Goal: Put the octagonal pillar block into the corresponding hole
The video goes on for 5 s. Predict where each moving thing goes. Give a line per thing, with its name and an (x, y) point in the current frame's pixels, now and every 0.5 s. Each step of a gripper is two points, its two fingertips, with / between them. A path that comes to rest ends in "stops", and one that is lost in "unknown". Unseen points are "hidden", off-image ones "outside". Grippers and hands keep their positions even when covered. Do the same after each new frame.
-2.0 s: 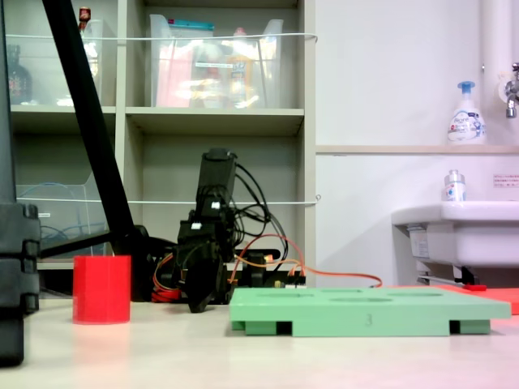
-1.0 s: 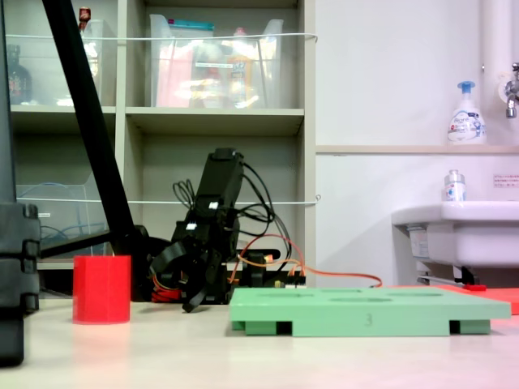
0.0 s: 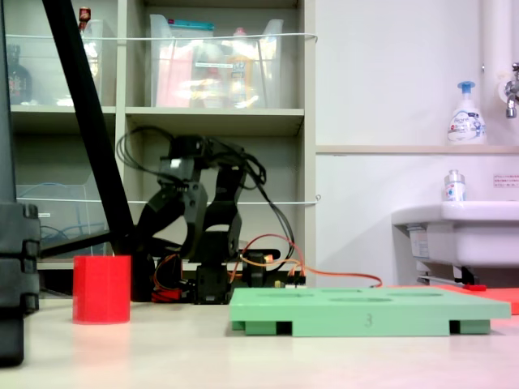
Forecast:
red octagonal pillar block: (101, 289) (101, 289) (101, 289) (101, 289) (105, 289) (107, 288) (117, 255) (197, 234) (279, 223) (308, 234) (336, 245)
black robot gripper: (135, 246)/(185, 257) (102, 224)/(163, 249) (68, 230)/(147, 266) (43, 252)/(142, 292) (65, 271)/(139, 288) (71, 269)/(139, 284) (90, 235)/(153, 250) (170, 219)/(232, 224) (249, 214)/(312, 208) (275, 229)/(340, 215) (300, 243)/(366, 223)

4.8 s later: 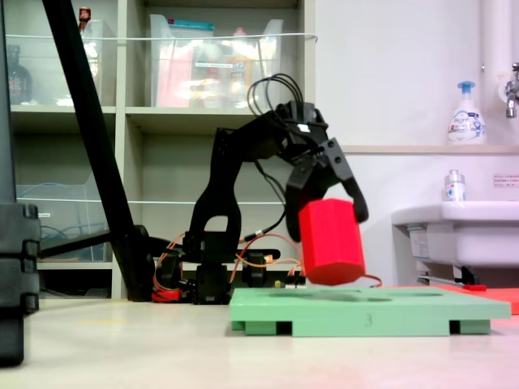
red octagonal pillar block: (332, 241) (341, 250) (341, 249) (341, 248) (343, 249) (350, 257) (357, 267) (358, 270) (360, 272) stops
black robot gripper: (296, 240)/(362, 220) (305, 247)/(371, 228) (305, 245)/(372, 229) (305, 243)/(373, 230) (306, 243)/(374, 232) (312, 250)/(381, 240) (320, 261)/(389, 253) (321, 264)/(391, 258) (324, 265)/(393, 259) stops

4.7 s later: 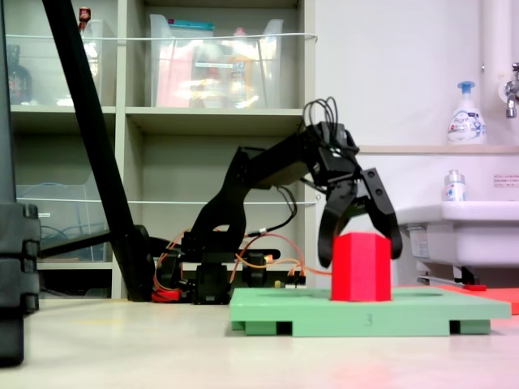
red octagonal pillar block: (361, 273) (360, 276) (360, 279) (360, 283) (360, 287) (359, 291) stops
black robot gripper: (325, 266)/(395, 258) (325, 267)/(395, 260) (324, 268)/(395, 262) (308, 238)/(386, 237) (286, 200)/(374, 205) (265, 162)/(363, 173) (244, 195)/(319, 205) (223, 247)/(266, 253) (202, 298)/(213, 301) (198, 309)/(203, 310) (198, 309)/(203, 310)

